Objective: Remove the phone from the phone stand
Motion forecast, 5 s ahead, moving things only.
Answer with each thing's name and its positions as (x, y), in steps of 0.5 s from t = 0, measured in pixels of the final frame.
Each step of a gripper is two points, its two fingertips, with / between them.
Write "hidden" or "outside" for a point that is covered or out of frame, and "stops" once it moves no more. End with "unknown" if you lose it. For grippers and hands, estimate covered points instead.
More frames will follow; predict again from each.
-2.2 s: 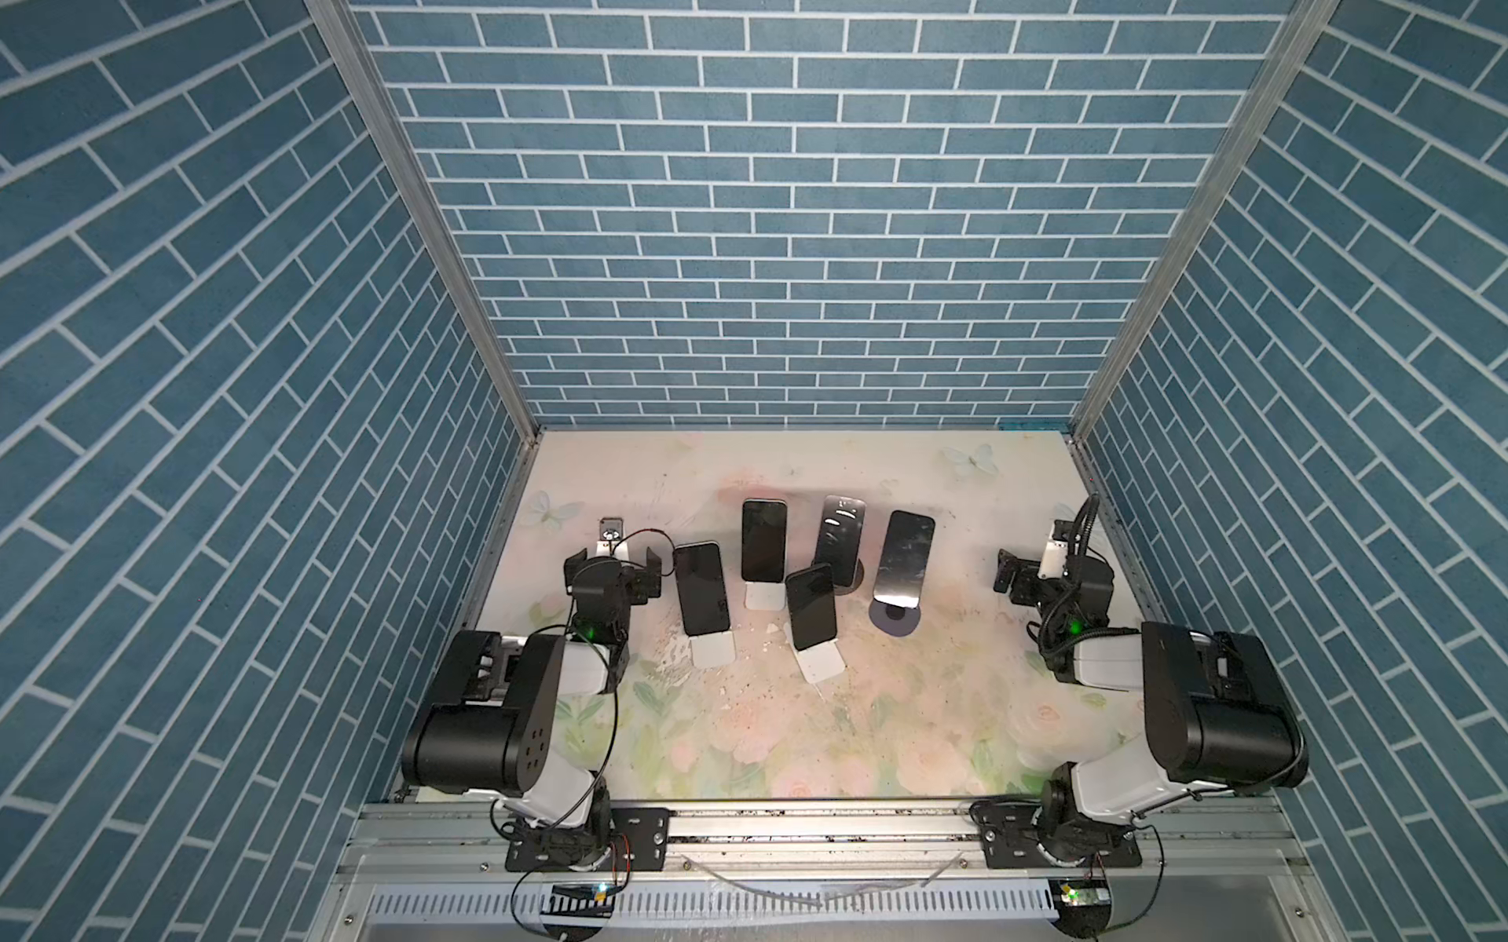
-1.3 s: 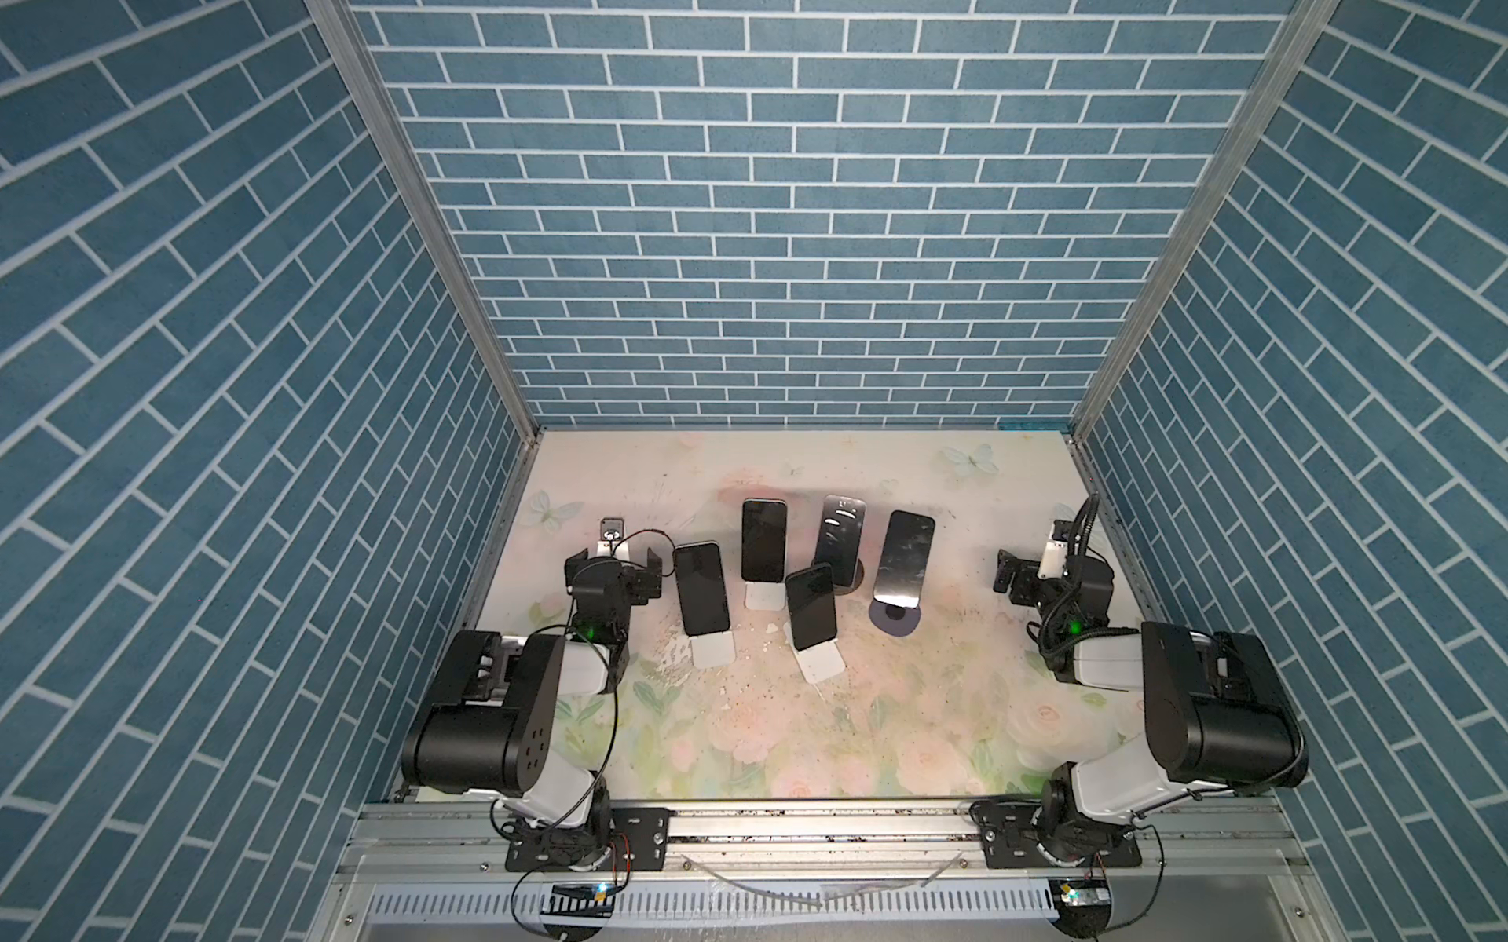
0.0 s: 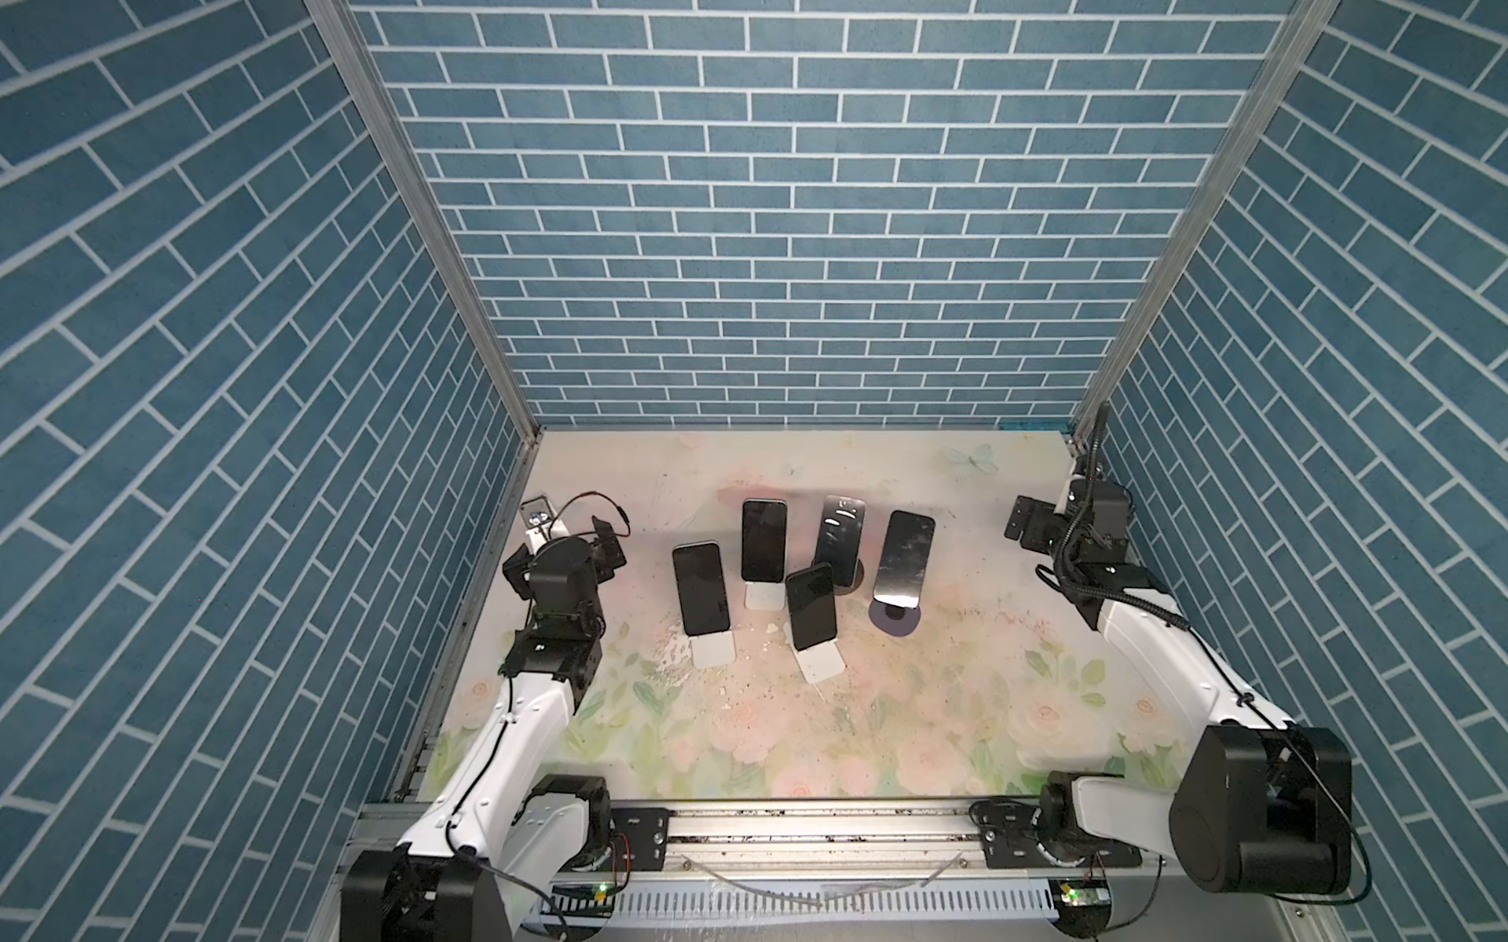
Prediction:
left gripper: (516, 556)/(603, 525) (528, 575)/(613, 544) (660, 556)/(688, 549) (708, 531)/(726, 547) (734, 520)/(743, 547) stops
right gripper: (1020, 502)/(1008, 535) (983, 518)/(980, 553) (966, 523)/(961, 558) (926, 496)/(922, 534) (892, 496)/(895, 533) (882, 511)/(909, 540) (873, 526)/(923, 543) stops

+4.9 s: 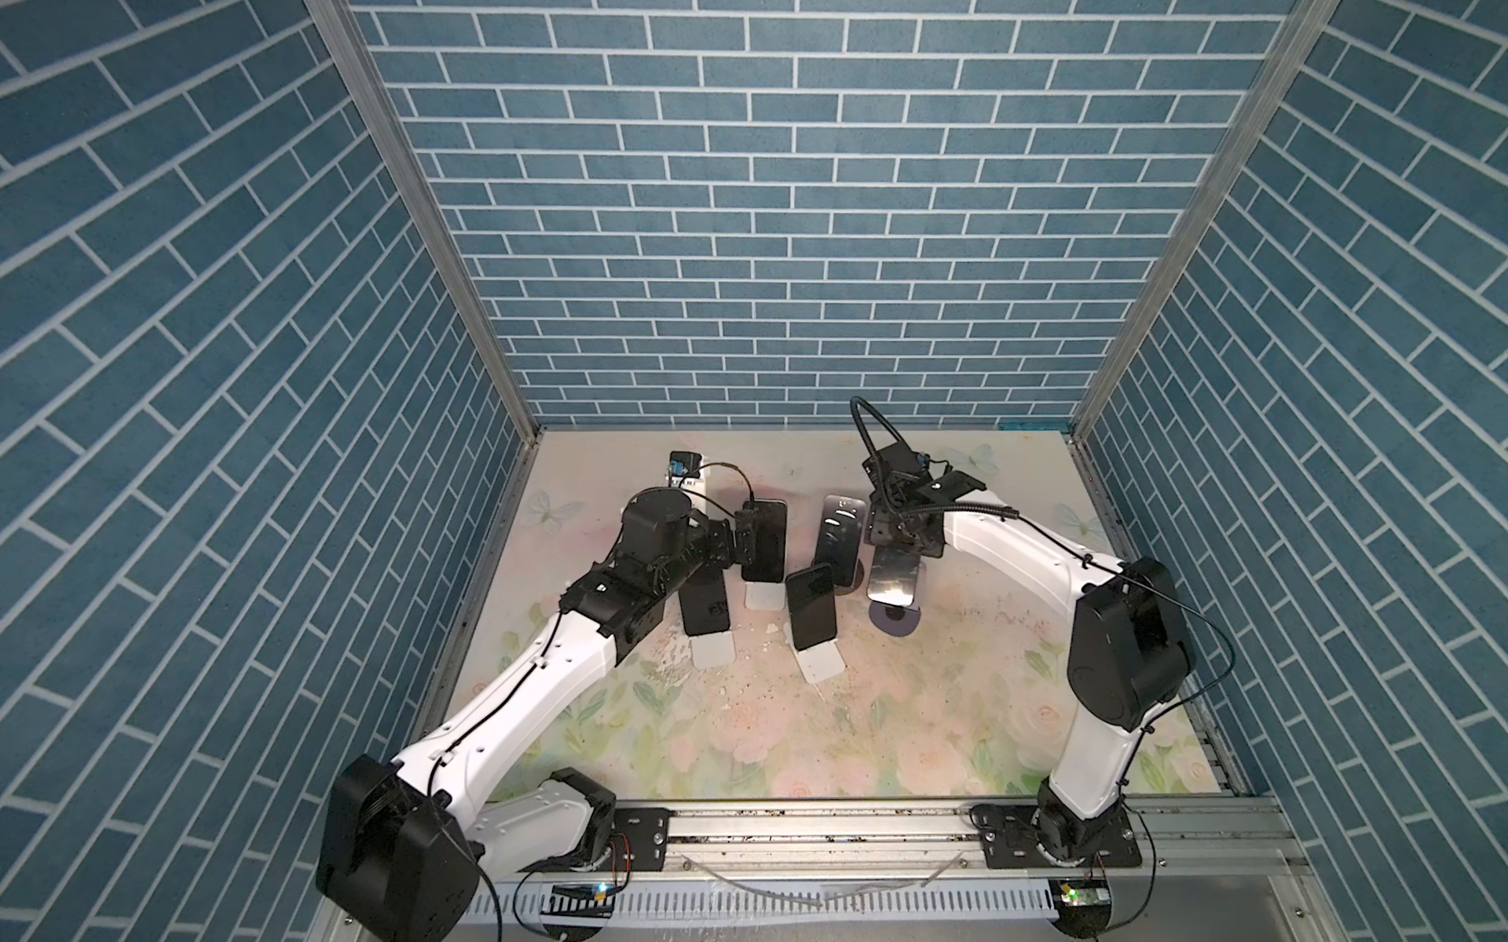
black phone with glossy screen: (898, 560) (898, 542) (961, 530) (979, 557) (979, 576) (970, 573) (961, 567) stops
left gripper: (742, 523)/(749, 553) (742, 523)/(749, 553) (747, 530)/(754, 558) (783, 528)/(772, 560) (793, 524)/(774, 560) (790, 520)/(772, 558) (784, 521)/(769, 557) (769, 529)/(764, 560) (764, 531)/(763, 561) stops
right gripper: (874, 535)/(924, 544) (874, 516)/(926, 525) (942, 499)/(992, 516) (955, 526)/(1007, 537) (953, 546)/(1006, 553) (946, 545)/(996, 550) (939, 539)/(987, 543) stops

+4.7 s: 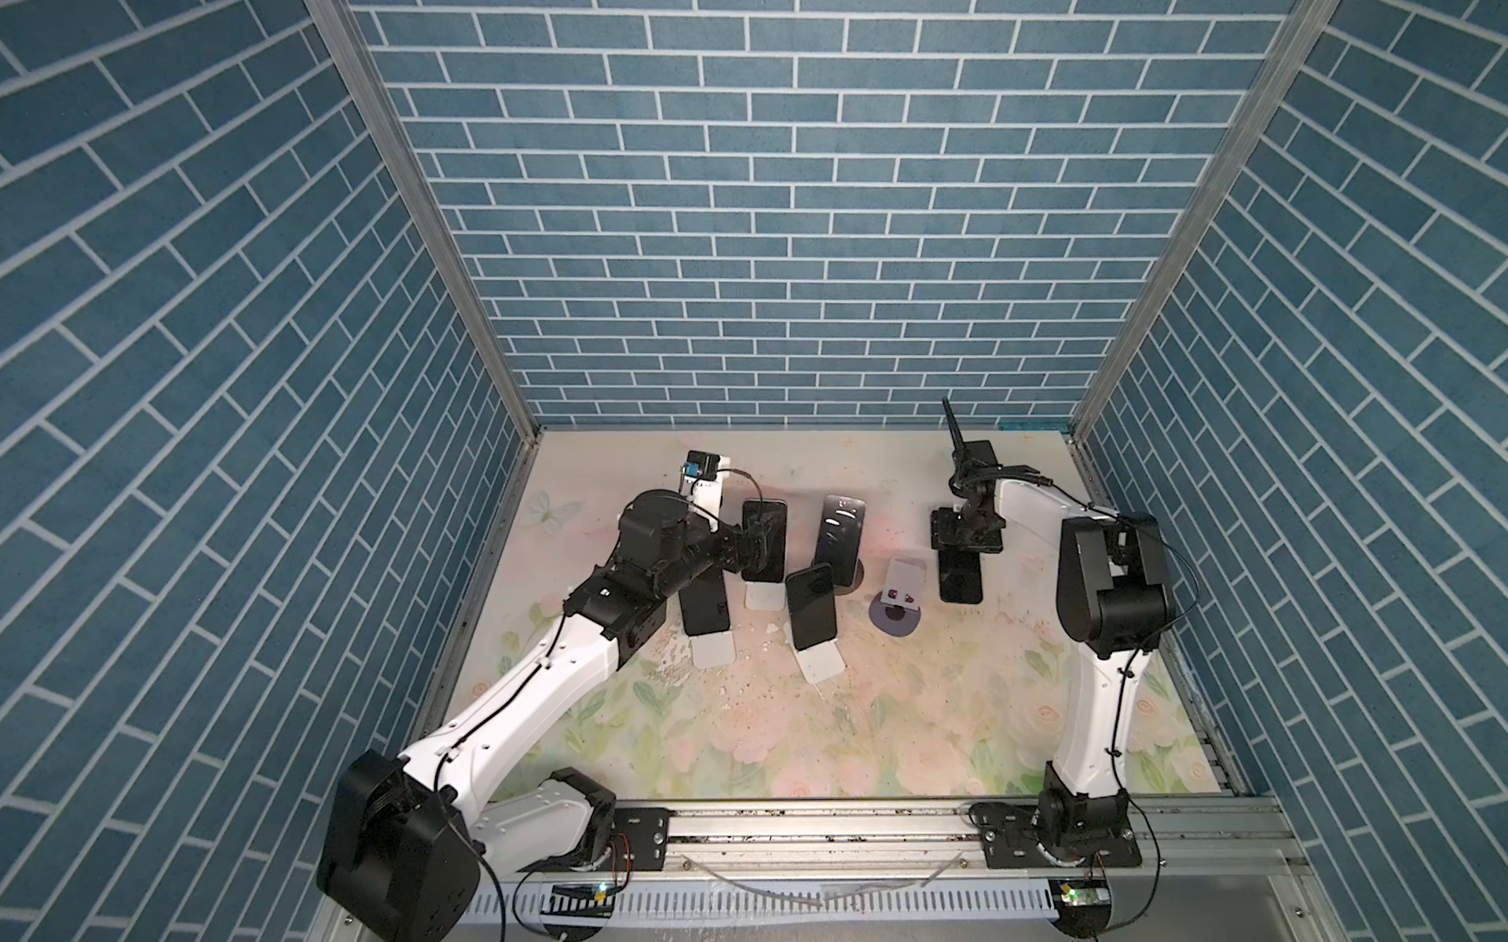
right gripper: (935, 537)/(985, 542) (935, 537)/(985, 542) (933, 537)/(990, 542) (933, 537)/(992, 543) (939, 525)/(996, 534) (931, 517)/(983, 528) (903, 537)/(957, 546) (881, 558)/(935, 565) (878, 563)/(934, 570) (877, 574)/(930, 580) (881, 579)/(925, 584)

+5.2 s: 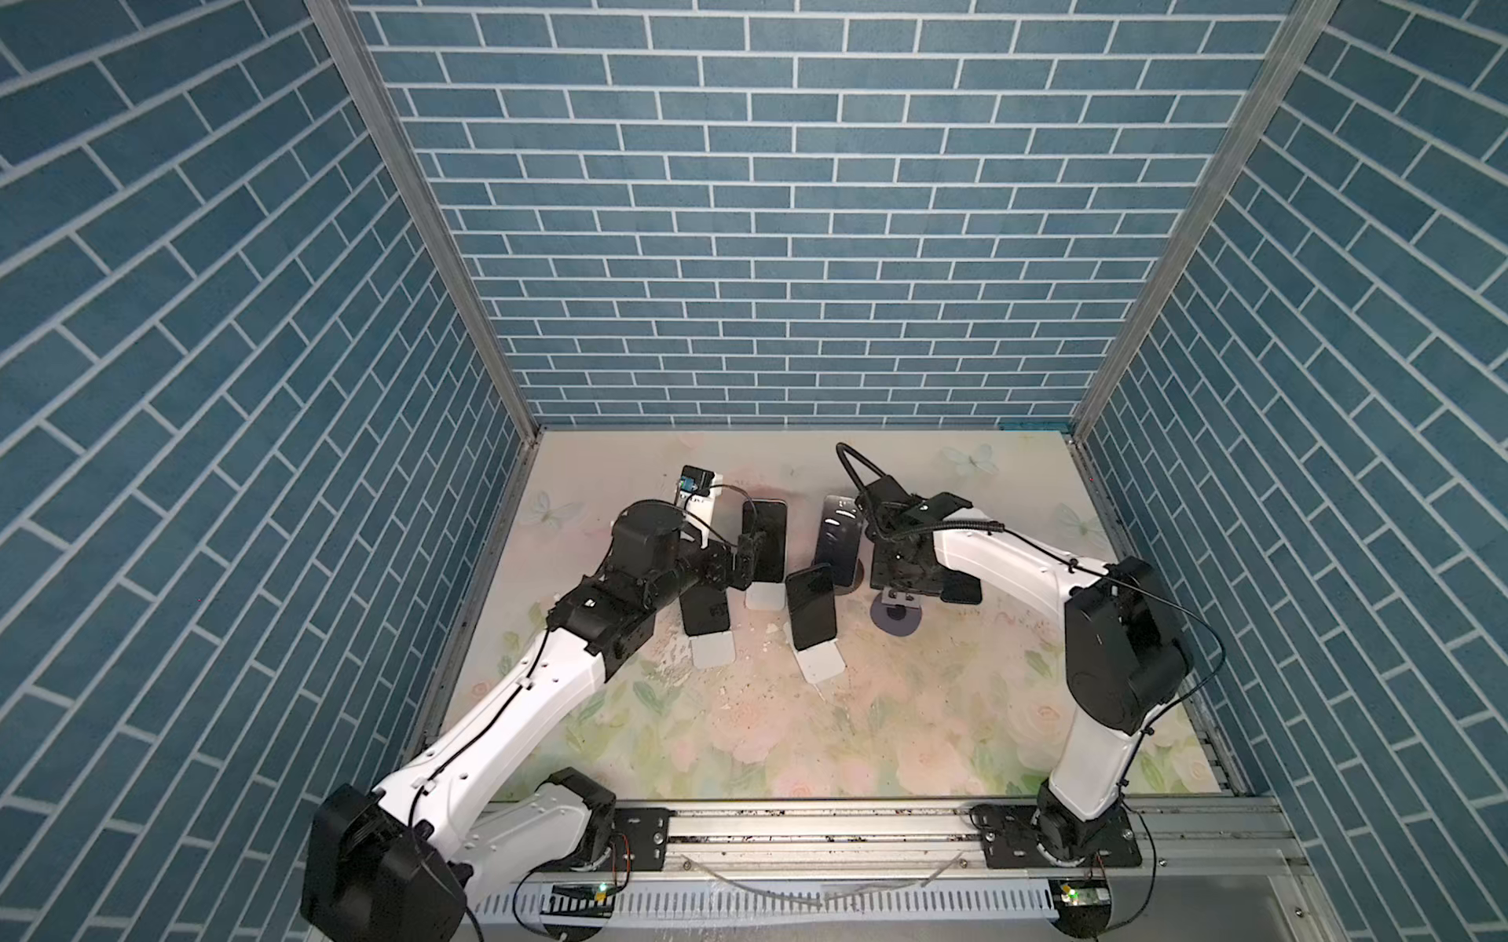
gray phone stand with round base: (898, 598) (917, 555) (938, 509) (951, 489) stops
left gripper: (754, 539)/(745, 579) (752, 537)/(743, 576) (749, 535)/(742, 572) (751, 535)/(744, 572) (752, 532)/(745, 570) (752, 532)/(745, 570) (752, 532)/(745, 570) (753, 533)/(745, 571) (757, 540)/(747, 578) (761, 556)/(749, 596) (761, 570)/(747, 610)
right gripper: (884, 579)/(924, 584) (905, 534)/(944, 541) (928, 485)/(966, 495) (946, 465)/(977, 475) (951, 467)/(982, 475) (948, 471)/(983, 478) (947, 466)/(991, 473) (950, 460)/(996, 468) (936, 480)/(969, 494) (902, 522)/(909, 550) (865, 586)/(881, 615)

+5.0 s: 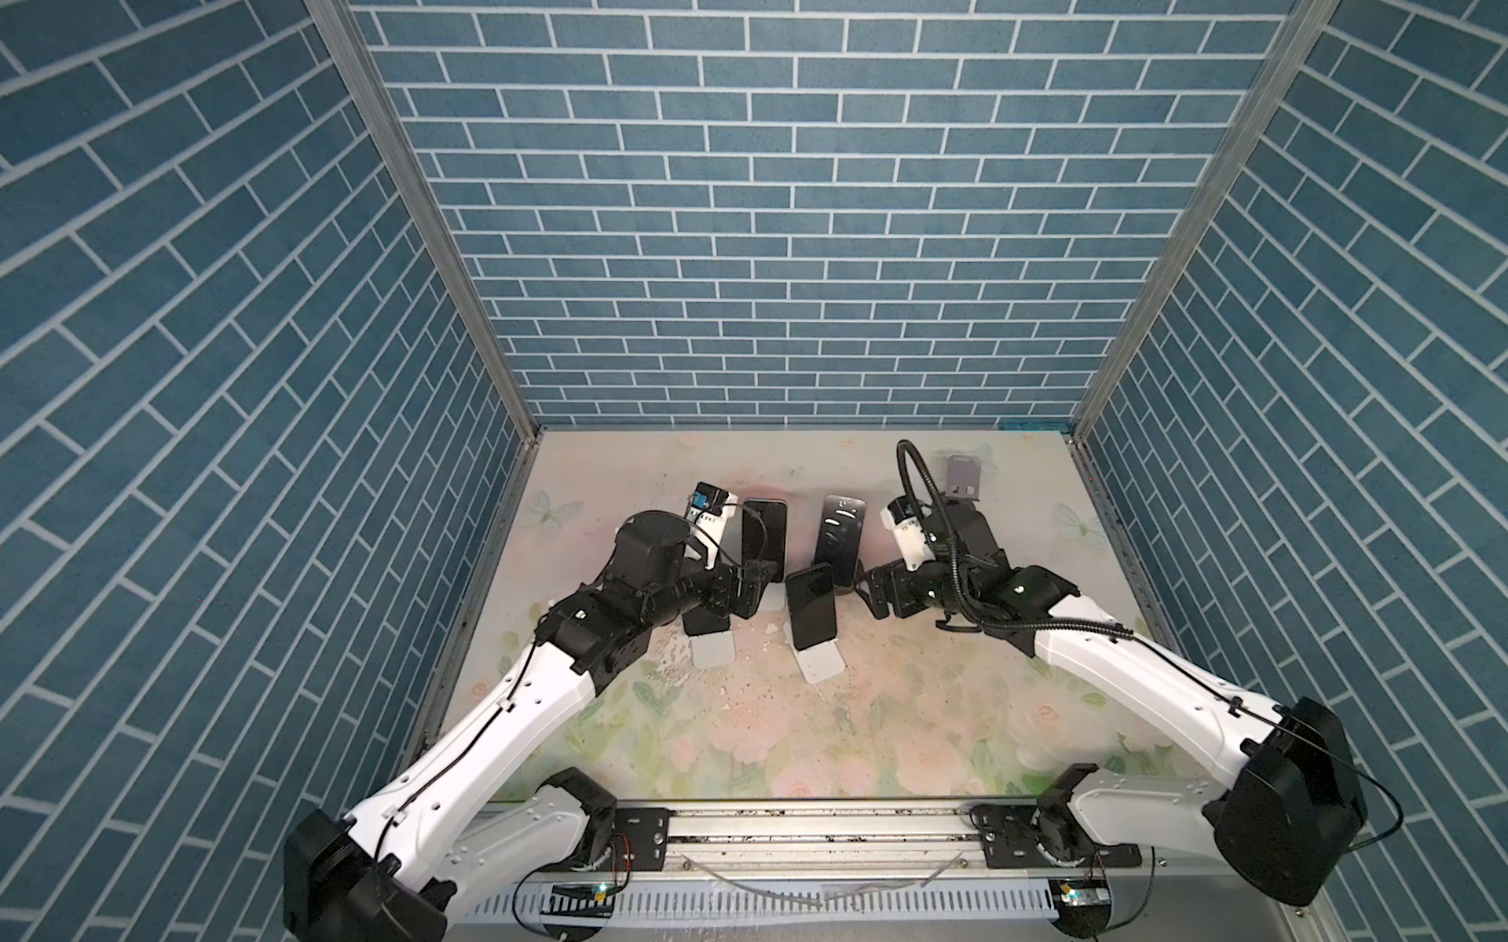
black phone: (811, 605) (811, 605) (811, 605) (811, 605) (811, 606) (813, 608) (813, 608) (823, 595) (844, 565) (907, 565) (917, 579)
right gripper: (865, 586)/(881, 615) (834, 615)/(846, 650) (799, 624)/(822, 650) (791, 619)/(819, 649) (790, 618)/(824, 644) (792, 622)/(829, 638) (792, 622)/(829, 638) (800, 608)/(839, 626) (818, 575)/(860, 591) (884, 575)/(928, 586) (893, 577)/(938, 586)

